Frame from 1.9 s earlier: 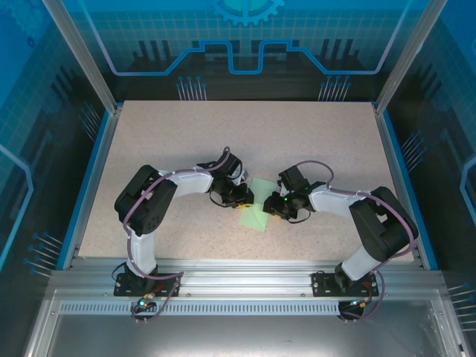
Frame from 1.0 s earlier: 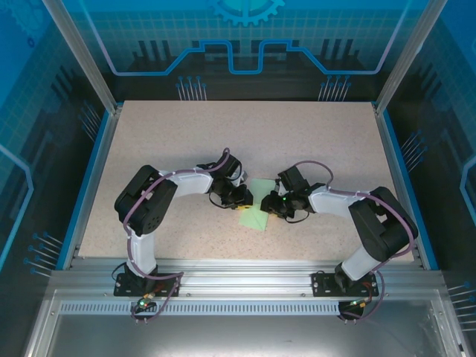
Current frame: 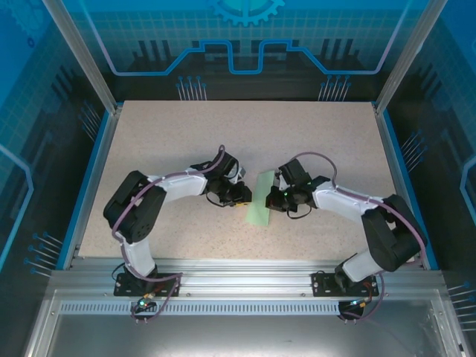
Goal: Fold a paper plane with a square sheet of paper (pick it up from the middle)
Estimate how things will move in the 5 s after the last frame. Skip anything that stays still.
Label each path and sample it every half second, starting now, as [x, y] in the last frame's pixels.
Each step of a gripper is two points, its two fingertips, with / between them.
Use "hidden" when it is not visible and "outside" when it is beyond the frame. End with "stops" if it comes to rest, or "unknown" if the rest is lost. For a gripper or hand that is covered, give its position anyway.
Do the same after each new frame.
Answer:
robot's left gripper: [246, 203]/[250, 202] [226, 189]/[231, 187] [204, 186]/[211, 183] [233, 198]/[242, 195] [239, 205]/[248, 201] [246, 200]/[254, 197] [240, 202]/[251, 198] [241, 202]/[251, 198] [245, 196]/[255, 192] [249, 198]/[254, 196] [251, 205]/[255, 203]
robot's right gripper: [267, 206]/[267, 206] [290, 185]/[291, 185] [244, 212]/[254, 208] [269, 194]/[281, 196] [266, 199]/[276, 201] [269, 211]/[279, 212] stops

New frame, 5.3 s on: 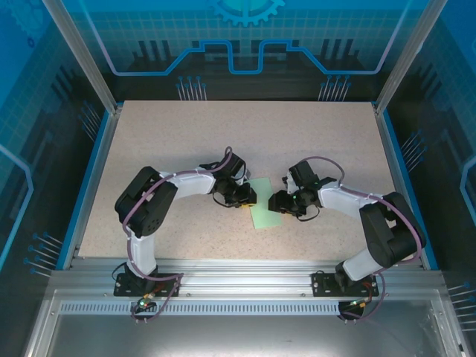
light green paper sheet: [263, 202] [263, 202] [263, 202] [262, 202] [261, 202] [260, 200] [260, 197] [259, 195] stops
robot's left gripper: [251, 205]/[255, 204] [250, 207]/[254, 206] [250, 207]/[254, 206] [250, 207]/[254, 206] [252, 211]/[265, 213] [258, 222]/[273, 236] [259, 217]/[269, 227] [262, 217]/[264, 219] [256, 217]/[257, 217] [257, 216]/[257, 217] [253, 211]/[253, 211]
robot's right gripper: [270, 208]/[282, 212] [269, 210]/[281, 213] [268, 210]/[277, 212] [267, 202]/[274, 204] [269, 204]/[271, 205] [268, 202]/[269, 203] [267, 202]/[269, 203] [267, 202]/[270, 203] [269, 198]/[275, 200] [260, 186]/[263, 187] [261, 192]/[264, 192]

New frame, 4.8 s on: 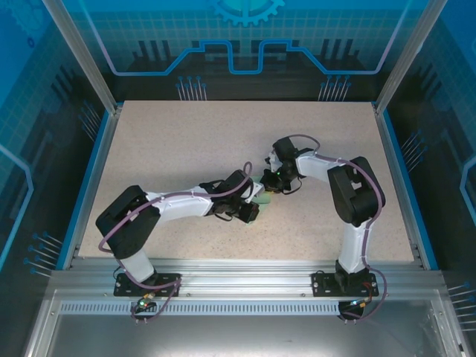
robot's left gripper: [255, 214]/[255, 215] [250, 210]/[250, 210] [248, 210]/[249, 210] stops
robot's right gripper: [261, 191]/[264, 192] [261, 192]/[264, 192] [260, 192]/[264, 192] [260, 192]/[264, 192] [260, 192]/[264, 193] [260, 192]/[264, 193] [260, 193]/[263, 193] [260, 189]/[265, 190] [261, 196]/[264, 196] [256, 199]/[260, 199] [256, 200]/[260, 200]

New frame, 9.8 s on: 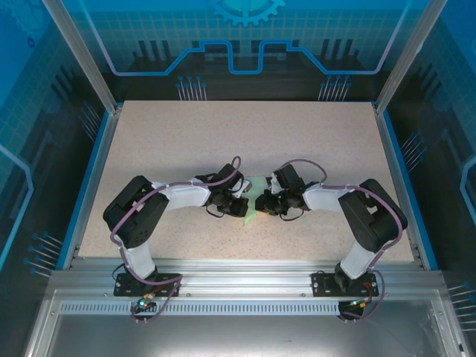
robot's right gripper: [255, 209]/[258, 210] [250, 213]/[252, 214] [249, 215]/[252, 216] [247, 217]/[250, 218] [247, 219]/[250, 220] [245, 219]/[247, 220] [246, 220]/[248, 221] [242, 223]/[244, 224] [249, 217]/[252, 218] [251, 200]/[253, 201] [252, 203]/[255, 204]

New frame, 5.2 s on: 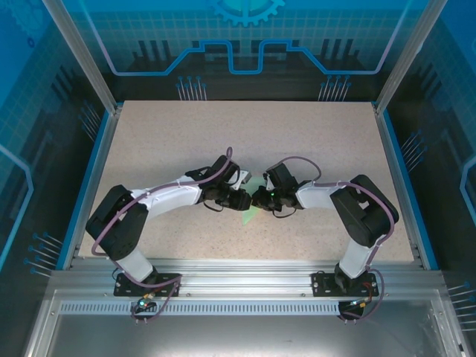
robot's left gripper: [244, 205]/[249, 206] [251, 213]/[254, 214] [249, 219]/[251, 219] [245, 223]/[247, 223] [245, 223]/[247, 223] [246, 223]/[246, 223] [245, 223]/[246, 223] [248, 204]/[252, 205] [247, 202]/[249, 202] stops
robot's right gripper: [252, 203]/[255, 204] [252, 203]/[255, 204] [252, 203]/[255, 204] [252, 202]/[254, 203] [253, 197]/[256, 198] [259, 195]/[261, 196] [266, 191]/[269, 193] [268, 193]/[275, 196] [263, 198]/[272, 201] [258, 198]/[266, 201] [254, 197]/[260, 199]

